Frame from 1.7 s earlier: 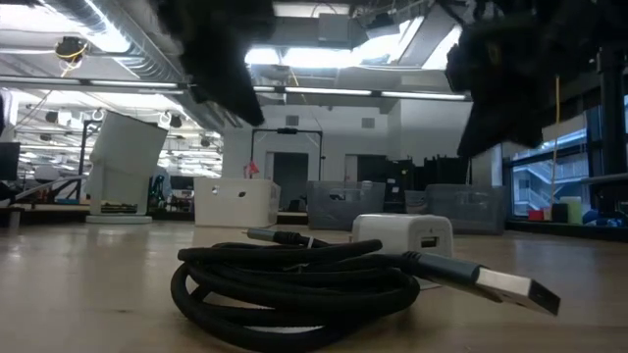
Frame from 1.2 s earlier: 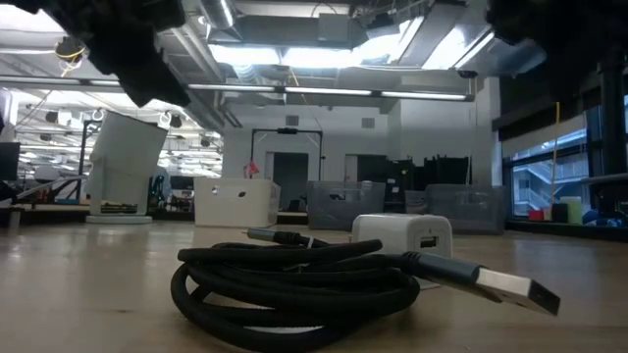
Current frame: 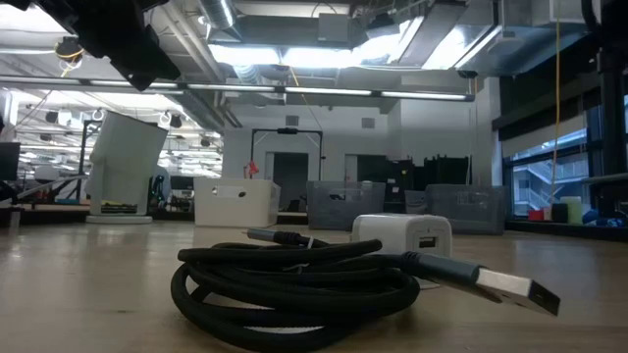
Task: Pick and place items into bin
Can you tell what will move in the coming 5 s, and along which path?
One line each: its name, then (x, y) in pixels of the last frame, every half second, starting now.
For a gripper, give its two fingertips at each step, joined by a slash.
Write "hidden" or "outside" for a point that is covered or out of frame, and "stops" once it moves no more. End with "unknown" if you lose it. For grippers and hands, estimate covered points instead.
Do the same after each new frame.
teal razor: hidden hidden hidden hidden (360, 69) (340, 145) (336, 182) (340, 205) (341, 214) stops
robot's left gripper: (178, 76)/(178, 76) (180, 77)/(180, 77) (183, 78)/(183, 78) (193, 64)/(193, 64) (208, 64)/(208, 64) (213, 70)/(213, 70) (214, 73)/(214, 72) (213, 78)/(213, 78) (212, 78)/(212, 78) stops
robot's right gripper: outside outside outside (497, 34)/(499, 35) (354, 66)/(355, 67) (329, 143)/(330, 143) (337, 191)/(339, 191) (337, 191)/(342, 193) (341, 127)/(351, 134) (397, 95)/(411, 105) (512, 123)/(534, 135)

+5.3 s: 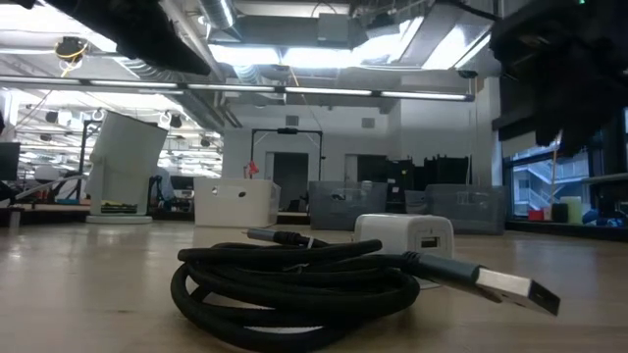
coiled black USB cable: (312, 288) (312, 288) (312, 288) (312, 288) (312, 288) (312, 288) (312, 288) (312, 288) (312, 288) (312, 288) (277, 289)
robot's left gripper: (210, 73)/(210, 72) (213, 88)/(221, 75) (256, 78)/(268, 64) (333, 80)/(339, 75) (396, 109)/(380, 110) (411, 133)/(392, 138) (418, 130)/(407, 130) (414, 129)/(421, 128) (432, 121)/(429, 113) (439, 203)/(387, 216) (429, 249)/(374, 267)
robot's right gripper: (544, 149)/(567, 159) (559, 190)/(567, 195) (557, 195)/(556, 196) (565, 199)/(564, 200) (564, 198)/(563, 199) (564, 198)/(563, 199) (568, 199)/(568, 200) stops

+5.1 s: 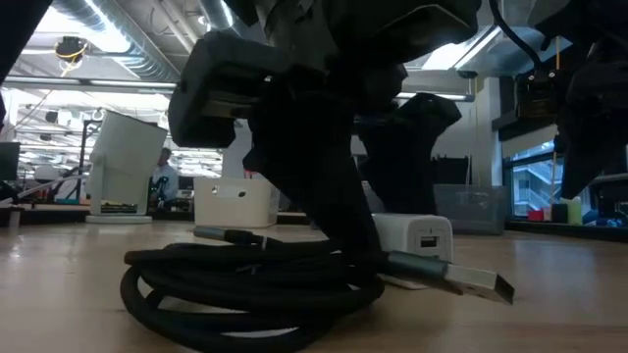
white USB wall charger: (402, 250) (410, 204) (403, 146) (333, 69) (255, 107) (238, 174) (237, 192) hidden hidden hidden hidden
robot's left gripper: (427, 250)/(374, 267) (422, 250)/(394, 261) (427, 134)/(426, 130) (327, 74)/(338, 70) (252, 115)/(262, 116) (235, 179)/(244, 181) (241, 195)/(252, 197) (243, 205)/(255, 207) (242, 205)/(257, 208) (250, 166)/(265, 167) (295, 124)/(299, 124)
robot's right gripper: (569, 198)/(568, 199) (569, 198)/(568, 199) (557, 192)/(556, 193) (549, 186)/(548, 188) (520, 181)/(521, 182) (508, 176)/(510, 178) (504, 175)/(507, 177) (505, 175)/(507, 177) (505, 175)/(507, 177) (505, 175)/(507, 177) (511, 178)/(512, 179)

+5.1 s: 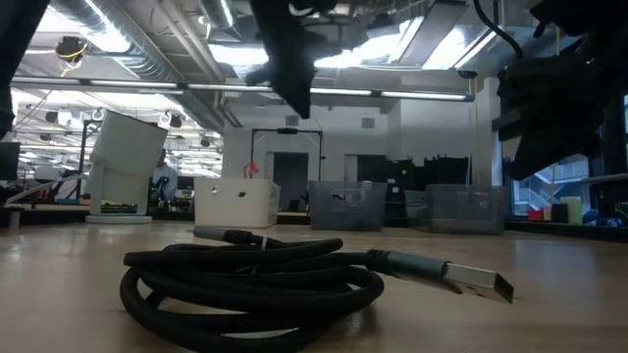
coiled black USB cable: (269, 289) (269, 289) (269, 289) (269, 289) (269, 289) (269, 289) (274, 273) (336, 203) (391, 105) (367, 72) (347, 127)
robot's left gripper: (305, 119)/(306, 119) (331, 140)/(331, 140) (235, 166)/(235, 166) (165, 115)/(165, 114) (140, 111)/(140, 111) (136, 115)/(136, 115) (138, 116)/(138, 116) (142, 116)/(141, 116) (142, 115)/(142, 115) (176, 106)/(176, 106) (196, 105)/(196, 105)
robot's right gripper: (513, 178)/(514, 180) (512, 177)/(513, 179) (426, 68)/(426, 69) (347, 90)/(348, 90) (286, 126)/(292, 137) (249, 206)/(269, 219) (286, 318)/(291, 308) (338, 243)/(339, 242) (384, 117)/(385, 117) (359, 86)/(360, 87) (345, 132)/(345, 133)

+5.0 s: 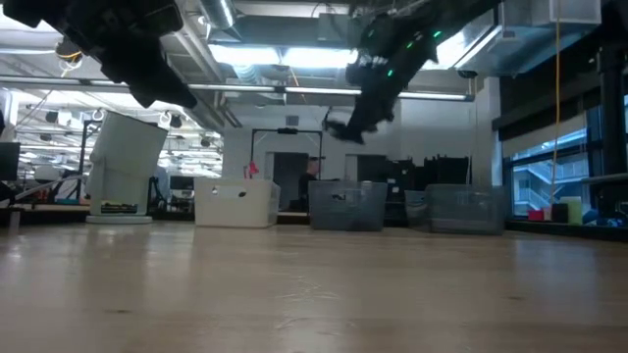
coiled black USB cable: (347, 127) (347, 168) (346, 194) (345, 207) stops
robot's left gripper: (196, 105)/(196, 105) (196, 106)/(196, 106) (196, 106)/(196, 106) (196, 106)/(196, 106) (194, 108)/(194, 108) (192, 111)/(192, 111) (189, 111)/(189, 111) stops
robot's right gripper: (345, 132)/(345, 133) (343, 186)/(343, 187) (339, 190)/(342, 191) (350, 172)/(354, 173) (381, 126)/(382, 126) (536, 147)/(537, 147) outside outside outside outside (475, 138)/(476, 139)

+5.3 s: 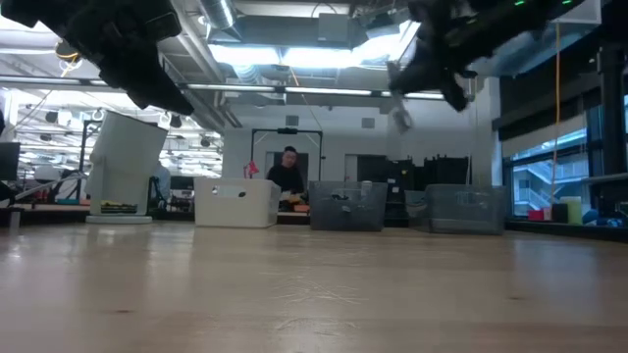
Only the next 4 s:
light grey razor: (398, 98) (356, 124) (357, 166) (358, 189) (357, 200) stops
robot's left gripper: (192, 113)/(192, 113) (201, 111)/(201, 111) (201, 111)/(201, 111) (200, 111)/(200, 111) (200, 111)/(200, 111) (199, 111)/(199, 111) (193, 109)/(193, 109) (198, 112)/(199, 107) (211, 90)/(215, 84)
robot's right gripper: (390, 91)/(391, 92) (347, 114)/(348, 115) (355, 172)/(357, 173) (352, 171)/(357, 174) (355, 139)/(361, 143) (373, 100)/(374, 101) (397, 122)/(397, 122) (445, 167)/(445, 167) (483, 197)/(482, 197)

